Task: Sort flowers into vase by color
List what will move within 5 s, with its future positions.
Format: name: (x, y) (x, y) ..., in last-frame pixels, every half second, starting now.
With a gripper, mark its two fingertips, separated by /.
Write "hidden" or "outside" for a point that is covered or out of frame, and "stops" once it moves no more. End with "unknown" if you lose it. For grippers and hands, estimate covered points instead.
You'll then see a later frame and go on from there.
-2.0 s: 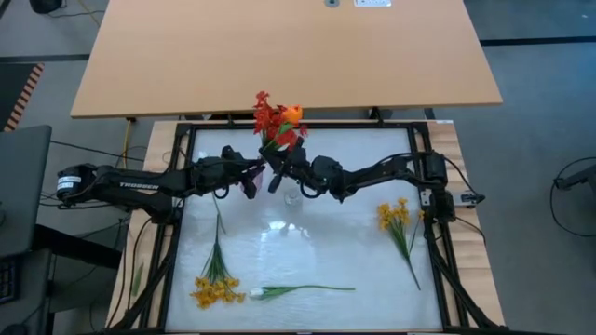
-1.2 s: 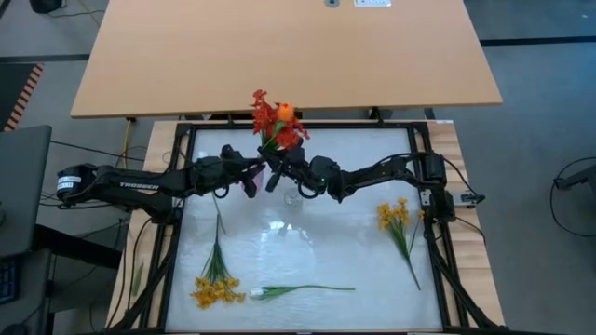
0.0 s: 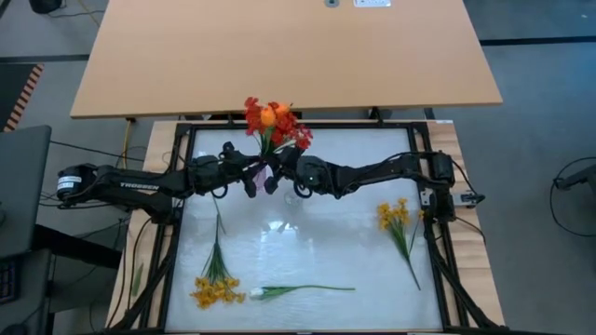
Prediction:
purple vase: (260, 173) (261, 173) (261, 173) (261, 173) (262, 174) (262, 173) (258, 169) (246, 166) (245, 167) (250, 171) (254, 173)
red flower bunch: (273, 132) (272, 132) (271, 132) (270, 133) (270, 134) (271, 133) (259, 130) (243, 133) (247, 140) (255, 144) (237, 148)
orange tulip: (266, 139) (279, 136) (280, 135) (278, 138) (274, 144) (276, 147) (266, 137) (251, 141) (253, 148) (261, 152) (245, 154)
orange tulip: (273, 133) (273, 131) (273, 131) (273, 132) (272, 133) (272, 132) (262, 127) (247, 130) (250, 135) (258, 140) (249, 143)
robot's left gripper: (264, 156)/(266, 160) (264, 155)/(267, 159) (264, 156)/(267, 160) (264, 156)/(267, 160) (265, 156)/(267, 160) (265, 154)/(267, 158) (262, 150)/(265, 154) (246, 151)/(249, 155) (248, 155)/(251, 159) (256, 159)/(258, 163) (254, 156)/(258, 164)
robot's right gripper: (262, 160)/(263, 159) (265, 160)/(270, 152) (269, 148)/(275, 140) (272, 145)/(272, 144) (265, 158)/(266, 158) (262, 165)/(267, 156) (289, 178)/(293, 163) (289, 194)/(293, 180) (281, 196)/(285, 182) (281, 201)/(286, 187) (283, 201)/(287, 188)

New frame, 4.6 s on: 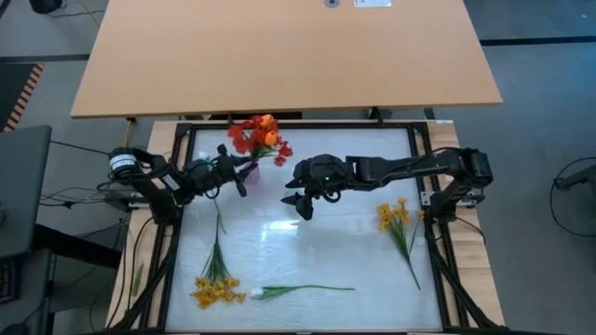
red flower bunch: (257, 145) (237, 148) stops
orange tulip: (263, 153) (245, 155) stops
yellow flower bunch: (399, 233) (399, 233) (399, 233) (399, 233) (399, 233) (399, 233) (394, 231) (367, 211) (329, 165) (307, 145) (290, 159)
robot's left gripper: (255, 158)/(258, 163) (254, 156)/(259, 164) (252, 163)/(256, 171) (248, 169)/(252, 178) (246, 193)/(247, 203) (245, 201)/(246, 210) (245, 206)/(246, 213) (244, 214)/(244, 221) (244, 216)/(243, 224) (243, 197)/(246, 204) (242, 194)/(246, 202)
robot's right gripper: (282, 201)/(286, 187) (283, 201)/(287, 188) (283, 202)/(287, 188) (297, 205)/(301, 192) (364, 230)/(374, 219) (400, 256)/(415, 250) (397, 256)/(411, 252) (376, 237)/(377, 237) (320, 186)/(320, 186) (291, 170)/(291, 169) (289, 176)/(290, 175)

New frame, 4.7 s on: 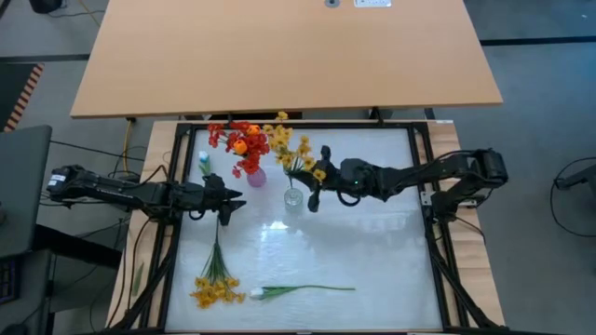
yellow flower bunch: (292, 154) (288, 163) (288, 165) stops
yellow flower bunch: (216, 274) (216, 274) (216, 274) (216, 274) (216, 274) (216, 274) (217, 274) (227, 273) (239, 249) (252, 220) (279, 218)
robot's left gripper: (242, 194)/(246, 202) (242, 194)/(246, 202) (242, 196)/(245, 204) (242, 214)/(243, 222) (236, 225)/(232, 236) (224, 235)/(215, 242) (223, 237)/(213, 242) (220, 248)/(219, 248) (227, 243)/(227, 243) (261, 233)/(261, 234) (287, 234)/(287, 235)
robot's right gripper: (290, 173)/(290, 173) (289, 180)/(289, 179) (292, 187)/(294, 181) (311, 204)/(312, 189) (331, 232)/(326, 217) (345, 263)/(340, 247) (342, 282)/(344, 266) (337, 286)/(343, 271) (320, 270)/(323, 252) (283, 242)/(283, 221) (282, 247)/(277, 226)

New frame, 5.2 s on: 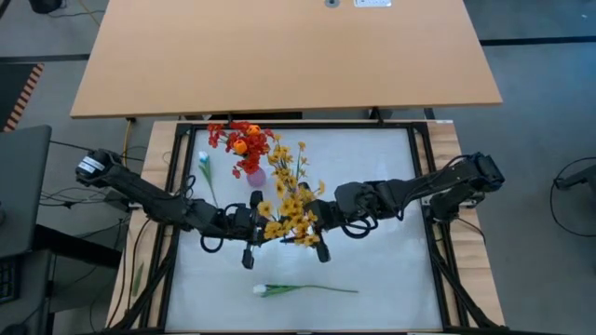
yellow flower bunch: (289, 168) (289, 168) (289, 168) (289, 168) (290, 168) (294, 167) (300, 167) (304, 167) stops
yellow flower bunch: (290, 217) (317, 203) (332, 191) (328, 184) (327, 184) (323, 185) (316, 186) (311, 192) (309, 200) (313, 206) (316, 211)
robot's left gripper: (288, 229)/(288, 230) (284, 223)/(283, 233) (274, 210)/(277, 221) (287, 200)/(291, 209) (288, 194)/(292, 203) (290, 194)/(294, 203) (290, 195)/(293, 204) (288, 199)/(291, 209) (285, 217)/(287, 226) (255, 219)/(254, 229) (241, 223)/(239, 233)
robot's right gripper: (281, 244)/(277, 226) (295, 222)/(295, 220) (313, 184)/(314, 183) (305, 184)/(305, 182) (305, 180)/(305, 179) (299, 184)/(300, 183) (299, 189)/(300, 187) (298, 203)/(302, 191) (317, 219)/(321, 199) (345, 238)/(345, 218) (362, 255)/(362, 234)

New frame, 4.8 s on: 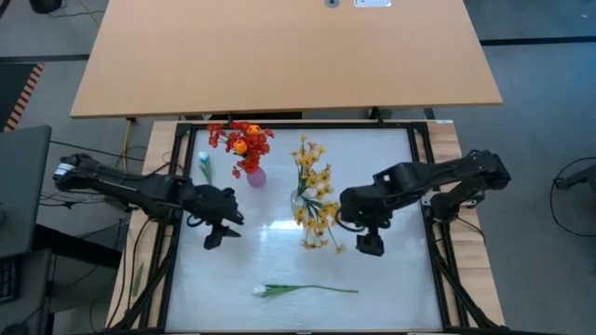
yellow flower bunch: (315, 210) (318, 211) (318, 211) (320, 207) (323, 203) (325, 198) stops
white tulip: (210, 184) (210, 184) (210, 184) (210, 184) (210, 184) (210, 184) (210, 184) (211, 184) (221, 194) (209, 167) (191, 112)
robot's left gripper: (243, 225)/(241, 235) (234, 220)/(232, 230) (235, 213)/(235, 224) (236, 213)/(235, 224) (235, 214)/(236, 224) (231, 214)/(232, 224) (214, 207)/(223, 210) (215, 205)/(224, 206) (217, 208)/(218, 208) (212, 192)/(212, 192) (191, 147)/(191, 147)
robot's right gripper: (358, 248)/(358, 227) (362, 265)/(361, 242) (335, 260)/(333, 240) (319, 220)/(319, 219) (321, 192)/(321, 191) (342, 206)/(342, 205) (352, 238)/(352, 237) (351, 245)/(351, 244) (356, 240)/(356, 239) (365, 237)/(365, 236) (364, 236)/(364, 235)

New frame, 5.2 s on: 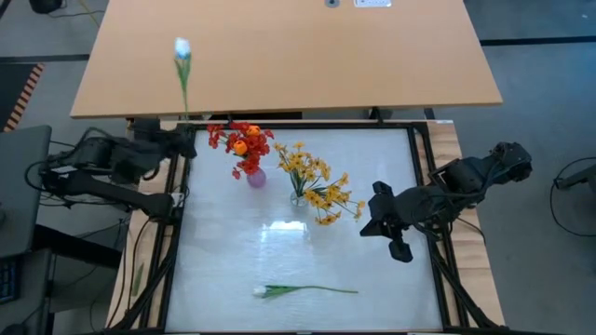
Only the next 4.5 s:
white tulip: (184, 84) (278, 153) (306, 199) (308, 193) (316, 186) (345, 177) (334, 188) (306, 180) (287, 171) (284, 171)
robot's left gripper: (191, 127)/(191, 127) (264, 180)/(264, 180) (289, 211)/(289, 211) (290, 208)/(290, 208) (291, 197)/(291, 198) (276, 207)/(276, 217) (275, 227)/(273, 238) (278, 210)/(279, 219) stops
robot's right gripper: (362, 236)/(362, 235) (338, 242)/(338, 240) (309, 217)/(308, 204) (289, 214)/(288, 194) (297, 202)/(297, 201) (330, 194)/(330, 193) (329, 200)/(329, 199) (294, 191)/(294, 189) (294, 178)/(294, 177) (293, 180)/(294, 179)

